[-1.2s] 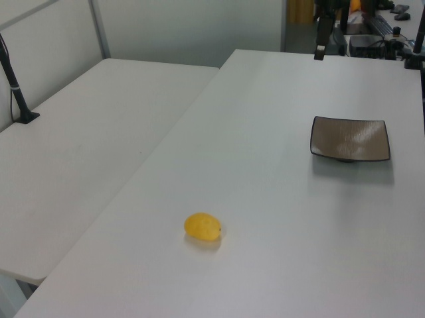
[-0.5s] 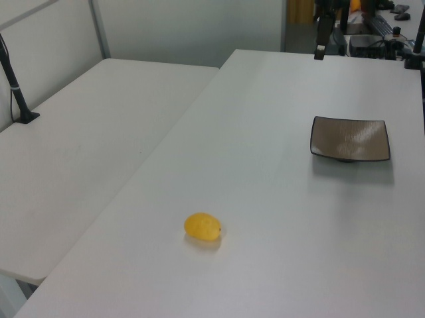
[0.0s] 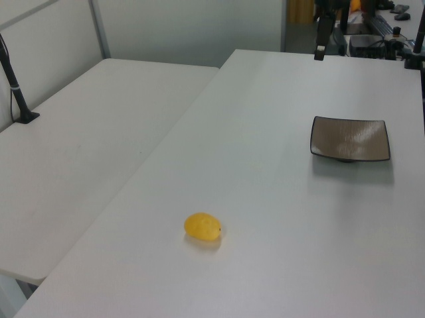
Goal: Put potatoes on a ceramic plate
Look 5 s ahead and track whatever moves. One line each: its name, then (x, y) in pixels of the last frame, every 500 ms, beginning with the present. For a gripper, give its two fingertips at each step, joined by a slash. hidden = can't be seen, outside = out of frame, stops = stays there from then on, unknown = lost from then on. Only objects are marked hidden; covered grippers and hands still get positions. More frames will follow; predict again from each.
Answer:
yellow potato: (203, 227) (203, 227) (203, 227) (203, 227) (203, 227) (203, 227) (203, 227) (203, 227) (203, 227) (204, 230) (208, 215)
gripper: (321, 49)/(318, 60) (314, 58)/(307, 69) (293, 61)/(285, 72) (265, 106)/(253, 120) (233, 142)/(219, 158) (218, 178)/(204, 199) (208, 202)/(193, 226) (206, 211)/(193, 236) (207, 217)/(194, 242) (204, 223)/(196, 241) (205, 219)/(196, 236)

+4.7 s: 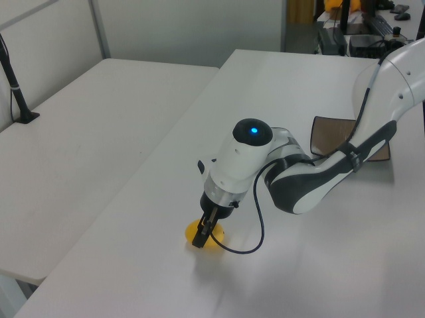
yellow potato: (205, 233) (211, 197) (256, 134) (304, 86) (336, 73) (350, 93) (345, 115) (346, 135) (350, 139) stops
gripper: (205, 227)/(197, 245) (211, 195)/(202, 211) (257, 133)/(247, 146) (301, 86)/(295, 98) (336, 71)/(332, 82) (351, 93)/(347, 104) (343, 114)/(340, 125) (344, 134)/(343, 145) (347, 128)/(345, 143) (334, 100)/(329, 115) (337, 31)/(326, 43)

